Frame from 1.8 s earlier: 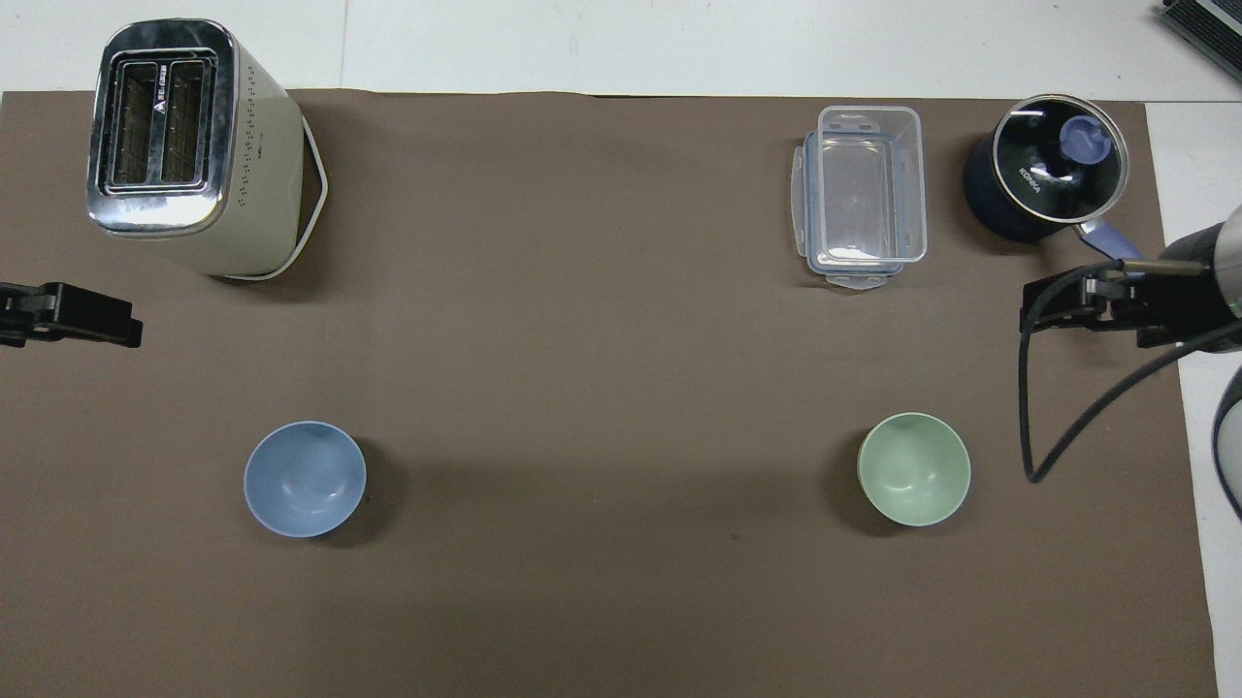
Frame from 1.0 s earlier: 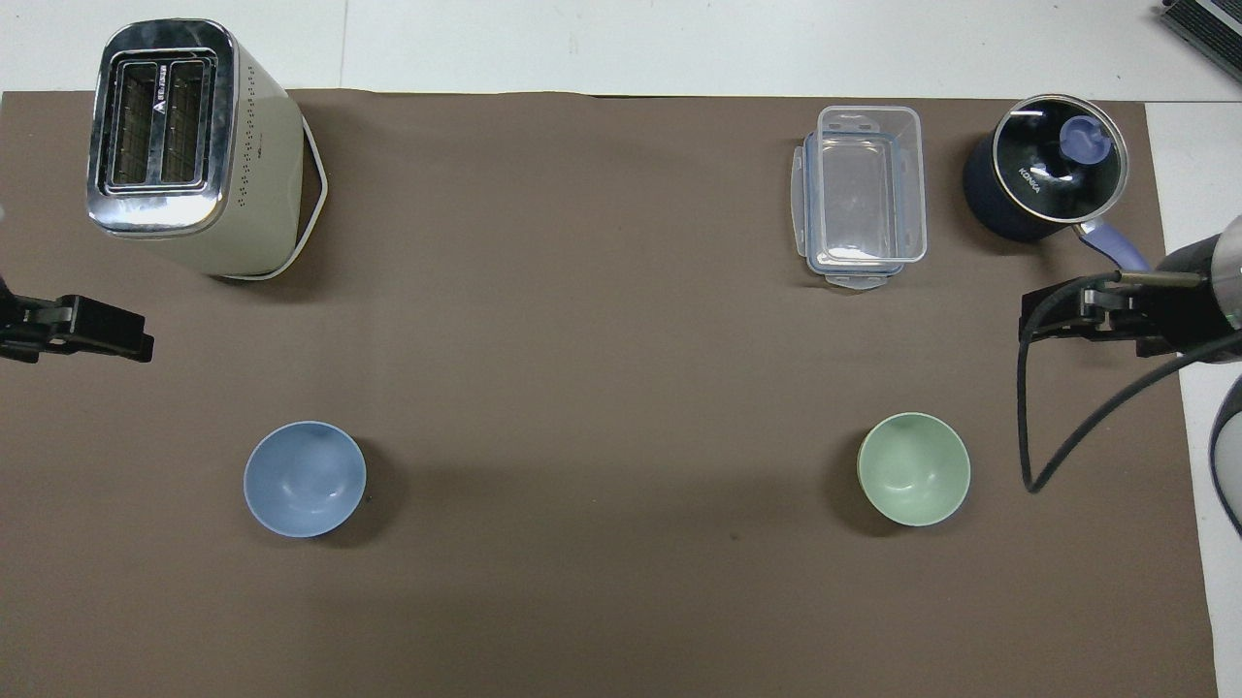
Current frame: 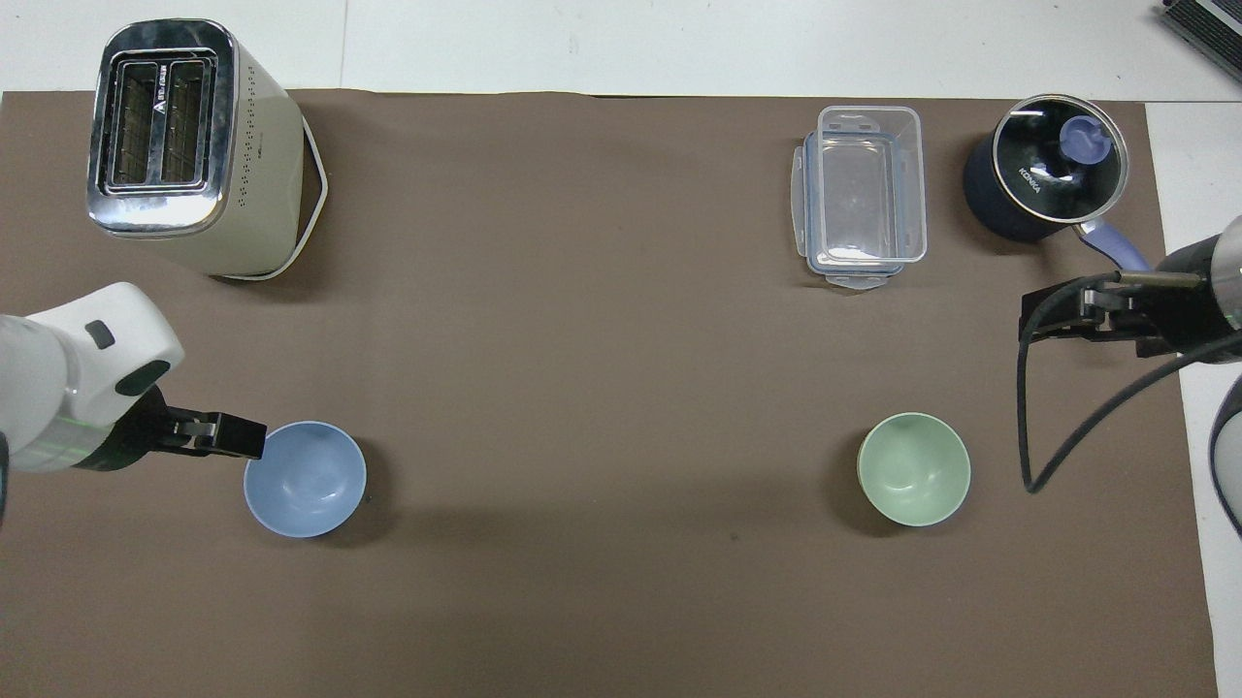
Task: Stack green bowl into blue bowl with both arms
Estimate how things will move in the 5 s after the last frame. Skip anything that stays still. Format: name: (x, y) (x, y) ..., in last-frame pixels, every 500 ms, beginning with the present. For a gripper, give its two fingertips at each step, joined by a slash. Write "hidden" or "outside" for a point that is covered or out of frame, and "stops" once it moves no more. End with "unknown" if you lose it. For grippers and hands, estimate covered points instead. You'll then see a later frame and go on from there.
blue bowl: (305, 479) (305, 479) (305, 479) (305, 479) (299, 480) (281, 469) (239, 445) (287, 439) (417, 436) (517, 471) (582, 497)
robot's left gripper: (253, 444)/(159, 438) (286, 472)/(201, 464) (281, 469)/(204, 464) (272, 473)/(200, 470) (274, 484)/(240, 483) (251, 467)/(243, 466) (181, 440)/(173, 440) (222, 435)/(214, 434) (376, 427)/(369, 425) (505, 458)/(498, 457) (545, 492)/(539, 490)

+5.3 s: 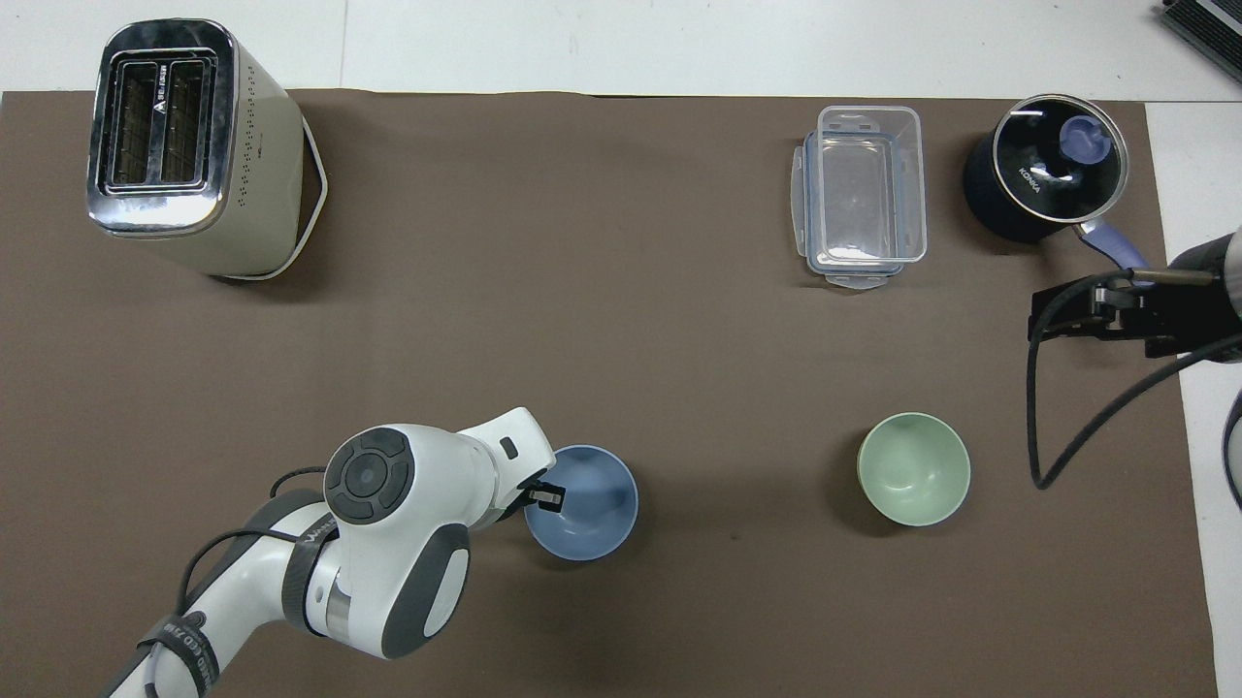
green bowl: (914, 469) (914, 469) (914, 469) (914, 469) (914, 469) (914, 469) (914, 469) (914, 469) (906, 469) (854, 461) (708, 480)
robot's left gripper: (542, 486)/(530, 484) (534, 452)/(471, 444) (420, 347)/(343, 343) (246, 312)/(153, 312) (156, 309)/(55, 310) (134, 294)/(27, 293) stops
robot's right gripper: (1150, 341)/(1038, 328) (1150, 341)/(1038, 328) (1147, 348)/(1035, 335) (1126, 369)/(1020, 359) (1062, 403)/(972, 395) (1013, 432)/(936, 428) (1005, 447)/(934, 449) (988, 456)/(945, 460) (958, 458)/(950, 459) (905, 455)/(902, 455) (767, 475)/(764, 475)

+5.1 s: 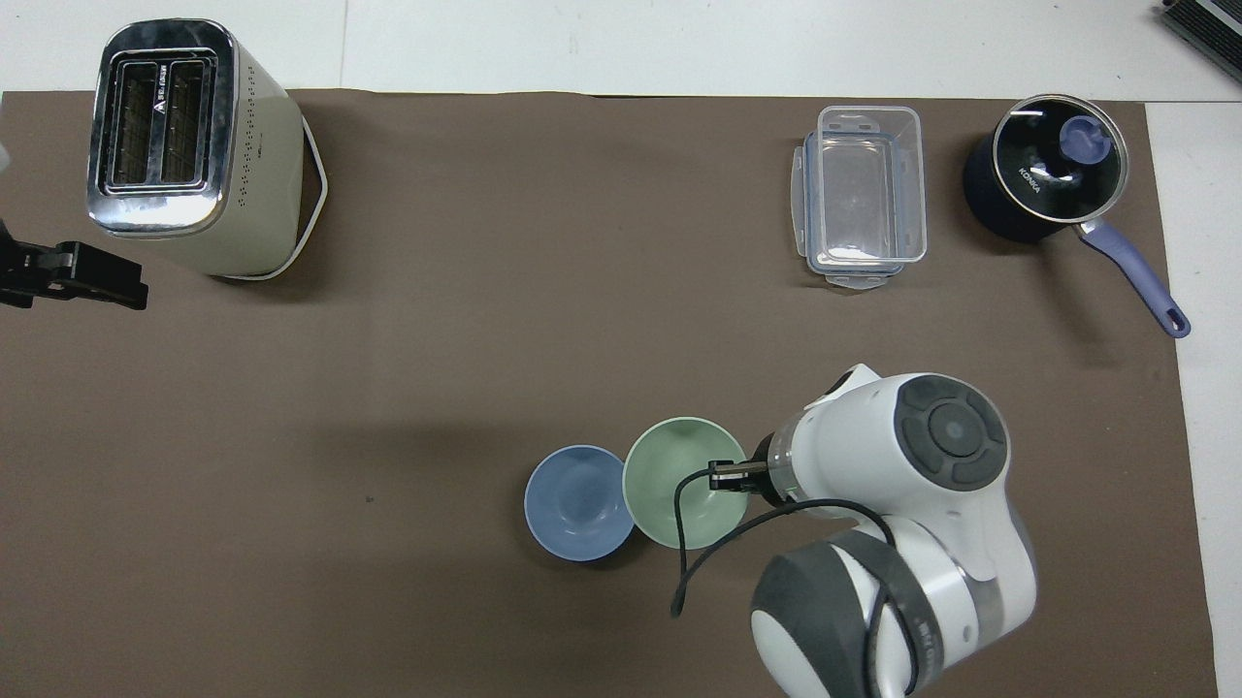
green bowl: (687, 483) (611, 500) (584, 510) stops
robot's right gripper: (749, 479)/(745, 479) (661, 499)/(658, 499) (650, 508)/(647, 508) (647, 503)/(644, 503) (644, 500)/(641, 500) (651, 501)/(624, 500) (697, 470)/(630, 465) (883, 391)/(800, 373) (1091, 319)/(992, 292) (1196, 308)/(1080, 286) (1192, 319)/(1075, 299)

